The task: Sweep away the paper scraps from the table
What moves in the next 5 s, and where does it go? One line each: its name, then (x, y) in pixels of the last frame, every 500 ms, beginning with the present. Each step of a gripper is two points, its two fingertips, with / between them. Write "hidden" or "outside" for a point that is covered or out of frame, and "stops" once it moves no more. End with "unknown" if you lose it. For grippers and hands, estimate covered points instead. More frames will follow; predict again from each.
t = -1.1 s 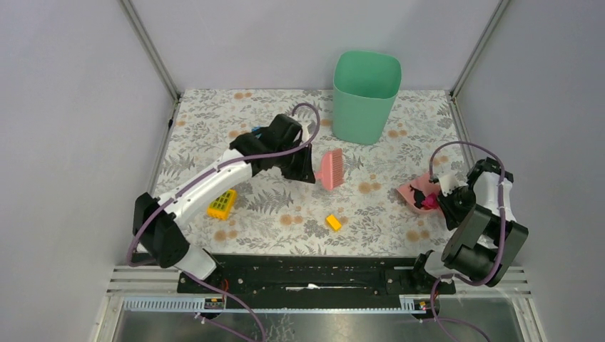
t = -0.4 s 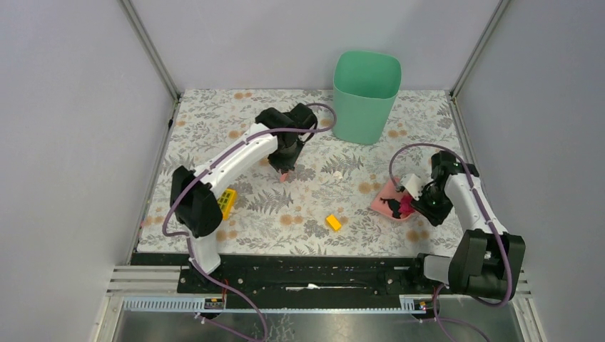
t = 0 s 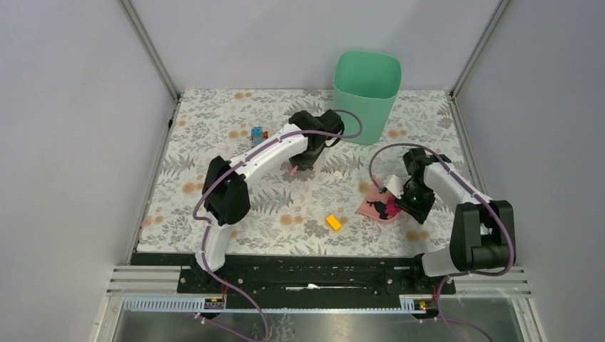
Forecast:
pink brush: (297, 166) (324, 174) (354, 178) (338, 162) (308, 164) (297, 164) (304, 164) (309, 168) (314, 171) (318, 174) (319, 176)
pink dustpan: (383, 205) (377, 198) (375, 197) (374, 198) (374, 195) (373, 177) (374, 155) (380, 120) (385, 86) (389, 59) (382, 49)
white paper scrap: (337, 175) (337, 175) (365, 191) (366, 191) (368, 189) (367, 171) (367, 152) hidden hidden hidden hidden
black paper scrap: (379, 209) (373, 202) (372, 200) (369, 201) (369, 200) (368, 183) (369, 161) (374, 128) (380, 95) (384, 71) (378, 68)
magenta paper scrap: (391, 207) (385, 201) (383, 199) (381, 200) (382, 199) (382, 182) (383, 161) (387, 129) (391, 97) (394, 74) hidden
robot's left gripper: (295, 167)/(297, 168) (321, 174)/(323, 175) (342, 187)/(344, 187) (322, 172)/(324, 173) (294, 178)/(296, 178) (285, 185)/(287, 185) (292, 182)/(294, 183) (298, 188)/(300, 188) (300, 189)/(301, 190) stops
robot's right gripper: (421, 222)/(423, 216) (413, 219)/(416, 213) (410, 217)/(413, 211) (407, 220)/(411, 215) (408, 220)/(412, 215) (407, 206)/(411, 201) (407, 187)/(412, 181) (406, 162)/(411, 156) (407, 127)/(413, 122) (425, 95)/(432, 89) (428, 71)/(432, 63)

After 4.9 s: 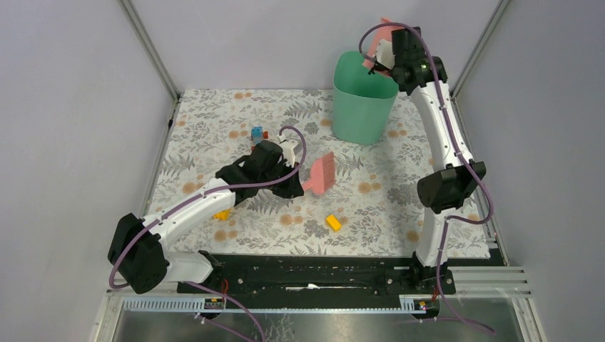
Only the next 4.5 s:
pink brush: (319, 176) (319, 176) (319, 177) (309, 180) (296, 184) (282, 188) (284, 207) (285, 214) stops
pink dustpan: (382, 49) (383, 51) (384, 53) (378, 88) (370, 132) (361, 176) (368, 206) (372, 209) stops
robot's left gripper: (302, 192)/(303, 192) (302, 192)/(304, 193) (302, 193)/(304, 193) (301, 189)/(303, 190) (286, 192)/(288, 191) (275, 207)/(276, 206) (277, 229)/(279, 226) (271, 245)/(287, 229) (257, 187)/(284, 182) (250, 165)/(278, 169)
robot's right gripper: (429, 73)/(433, 65) (430, 62)/(431, 54) (431, 65)/(432, 57) (436, 100)/(443, 92) (398, 187)/(403, 182) (388, 211)/(392, 206) (403, 232)/(406, 226) (396, 232)/(410, 212) (380, 179)/(404, 166) (379, 156)/(406, 149)

